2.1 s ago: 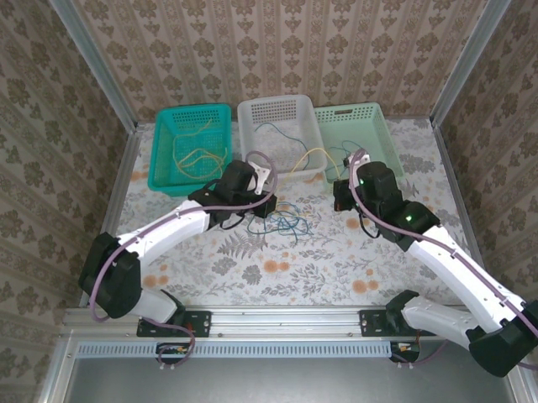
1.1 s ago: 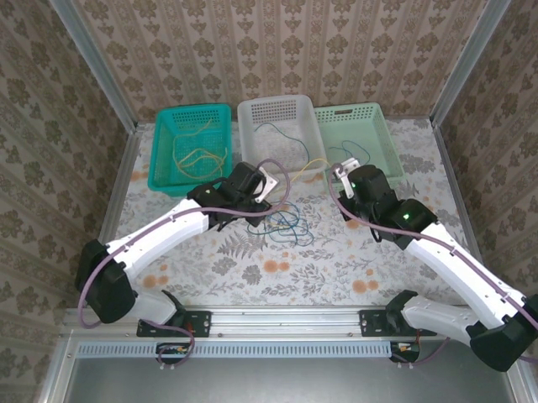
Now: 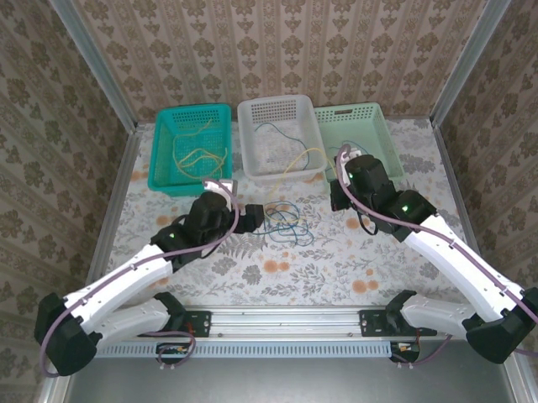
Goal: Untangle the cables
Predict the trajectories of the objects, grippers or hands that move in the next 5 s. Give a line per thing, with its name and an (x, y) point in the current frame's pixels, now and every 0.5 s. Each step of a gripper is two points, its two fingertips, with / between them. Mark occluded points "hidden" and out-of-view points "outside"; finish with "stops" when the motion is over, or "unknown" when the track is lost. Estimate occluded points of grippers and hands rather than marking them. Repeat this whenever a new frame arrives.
yellow cable: (297, 182) (297, 171) (297, 163) (297, 160) (297, 165) (285, 167) (279, 192) (272, 198) (261, 198) (269, 217) (263, 216)
robot's left gripper: (232, 206)/(259, 207) (259, 209)/(279, 198) (270, 205)/(284, 193) (278, 194)/(284, 188) (277, 189)/(277, 189) (251, 188)/(251, 188) (221, 209)/(222, 209) (209, 191)/(209, 191) (167, 174)/(203, 190) (228, 173)/(254, 195) (253, 177)/(273, 199)
robot's right gripper: (336, 183)/(336, 183) (332, 173)/(333, 173) (330, 168)/(330, 168) (329, 168)/(329, 168) (330, 168)/(330, 168) (332, 176)/(332, 176) (345, 187)/(345, 187) (341, 195)/(341, 195) (332, 198)/(332, 198) (319, 197)/(319, 197) (312, 194)/(312, 194)

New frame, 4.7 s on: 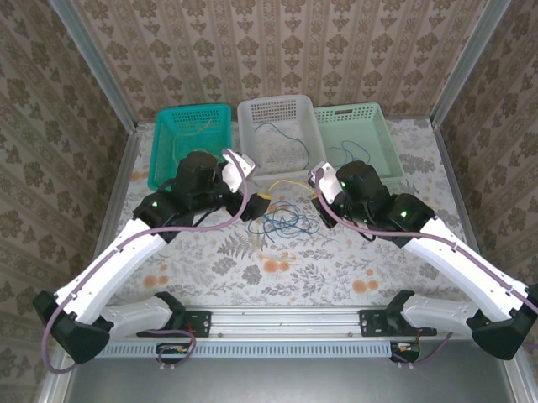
yellow cable: (269, 222) (260, 212) (256, 198) (236, 176) (195, 146) (192, 143) (194, 152) stops
robot's left gripper: (247, 175)/(268, 197) (260, 182)/(274, 199) (261, 186)/(261, 186) (207, 156)/(208, 156) (173, 136)/(174, 136) (168, 121)/(168, 121) (166, 149)/(196, 146) (199, 202)/(229, 205) (199, 205)/(229, 207) (199, 206)/(229, 208) (214, 206)/(243, 211)
robot's right gripper: (315, 197)/(315, 197) (310, 195)/(311, 195) (313, 195)/(316, 192) (310, 188)/(340, 173) (307, 189)/(338, 176) (307, 192)/(337, 180) (304, 204)/(323, 198) (286, 216)/(302, 216) (280, 226)/(288, 226) (287, 215)/(288, 215) (297, 205)/(297, 205)

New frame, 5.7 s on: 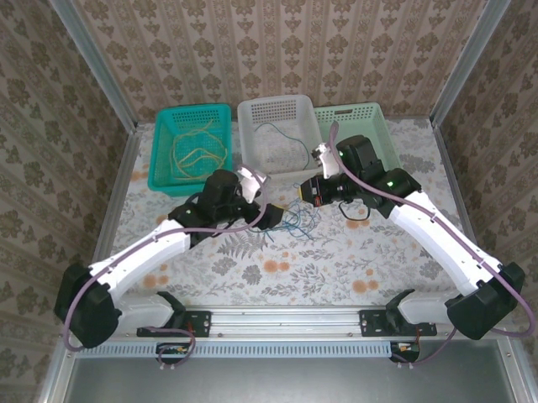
blue cable: (300, 209) (301, 196) (316, 170) (336, 154) (352, 144) (359, 147) (355, 157) (354, 160) (359, 158) (356, 163) (355, 162)
robot's left gripper: (261, 194)/(282, 209) (285, 199)/(288, 202) (270, 191)/(284, 201) (268, 195)/(283, 205) (261, 196)/(276, 206) (256, 198)/(272, 208) (256, 199)/(272, 209) (253, 200)/(271, 210) (252, 200)/(271, 211) (254, 202)/(272, 213) (300, 181)/(313, 193)
robot's right gripper: (299, 192)/(300, 192) (304, 179)/(304, 179) (322, 151)/(322, 151) (355, 120)/(355, 120) (372, 88)/(372, 88) (369, 99)/(370, 99) (359, 132)/(359, 132) (349, 127)/(370, 145) (359, 123)/(383, 137) (346, 156)/(370, 168) (353, 140)/(373, 158)

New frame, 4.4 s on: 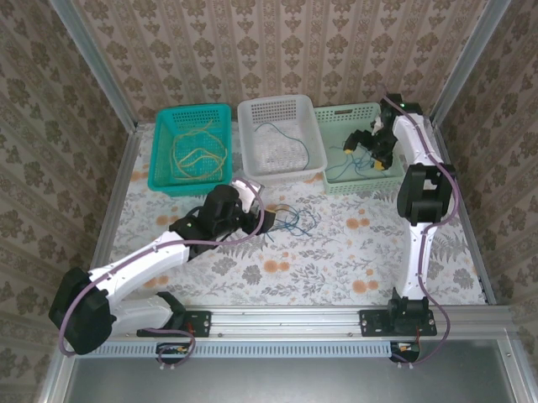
robot's left gripper: (253, 202)/(272, 213) (290, 187)/(303, 198) (333, 161)/(345, 175) (353, 157)/(362, 172) (363, 158)/(368, 167) (366, 161)/(366, 161) (348, 141)/(353, 146) (320, 145)/(342, 159) (242, 174)/(269, 181) (228, 196)/(256, 200) (226, 200)/(254, 203)
robot's right gripper: (348, 153)/(371, 166) (350, 148)/(370, 165) (360, 128)/(374, 150) (364, 128)/(373, 152) (363, 129)/(370, 155) (367, 130)/(374, 156) (373, 141)/(381, 167) (366, 152)/(383, 171) (319, 214)/(342, 221) (307, 233)/(317, 237) (307, 239)/(307, 239)

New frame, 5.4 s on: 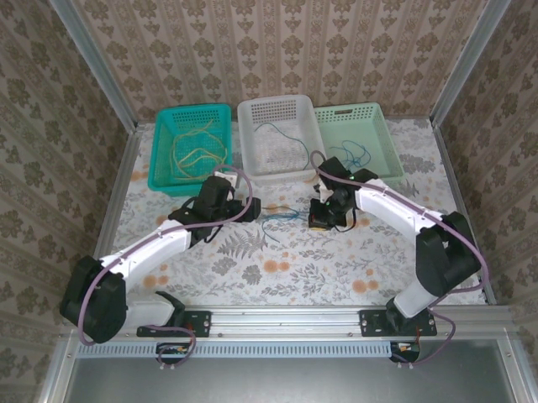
blue cable: (285, 222) (295, 214) (299, 212) (300, 209) (297, 206) (295, 203) (295, 206) (297, 213) (317, 193) (340, 166) (355, 149)
teal green cable: (279, 217) (281, 218) (282, 220) (285, 223) stops
robot's left gripper: (227, 200)/(255, 203) (232, 204)/(259, 207) (251, 201)/(276, 206) (252, 205)/(275, 207) (256, 200)/(277, 201) (269, 195)/(286, 197) (278, 195)/(278, 195) (269, 216)/(269, 217) (263, 226)/(264, 227) (208, 183)/(241, 191) (200, 200)/(232, 202)
robot's right gripper: (312, 228)/(312, 228) (328, 214)/(328, 214) (333, 207)/(333, 207) (329, 211)/(329, 211) (324, 206)/(324, 206) (322, 206)/(322, 206) (325, 206)/(325, 207) (336, 210)/(336, 210) (338, 221)/(338, 221) (365, 180)/(365, 180) (393, 154)/(393, 154)

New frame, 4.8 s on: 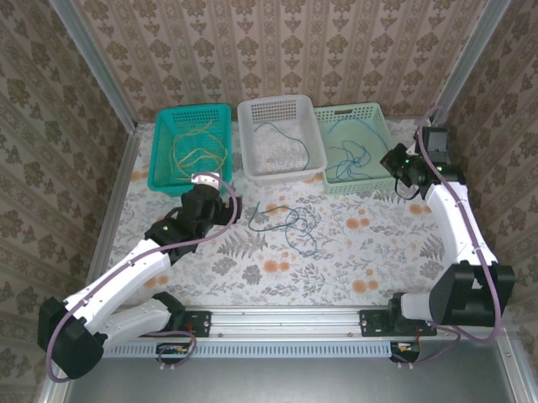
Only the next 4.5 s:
blue cable: (355, 149) (356, 150) (354, 160) stops
teal green cable: (287, 226) (287, 226) (287, 226) (287, 226) (287, 226) (287, 226) (285, 229) (281, 233) (277, 237) (274, 238)
robot's left gripper: (201, 195)/(233, 198) (203, 203)/(234, 203) (211, 214)/(238, 211) (235, 237)/(254, 234) (247, 235)/(264, 228) (258, 234)/(268, 226) (261, 231)/(262, 230) (253, 224)/(253, 224) (244, 223)/(244, 223) (240, 217)/(240, 216)
robot's right gripper: (385, 160)/(385, 161) (383, 156)/(384, 157) (362, 138)/(377, 161) (334, 162)/(357, 176) (334, 192)/(358, 203) (339, 203)/(363, 215) (344, 209)/(369, 221) (344, 214)/(369, 226) (332, 220)/(358, 230) (321, 220)/(347, 227)

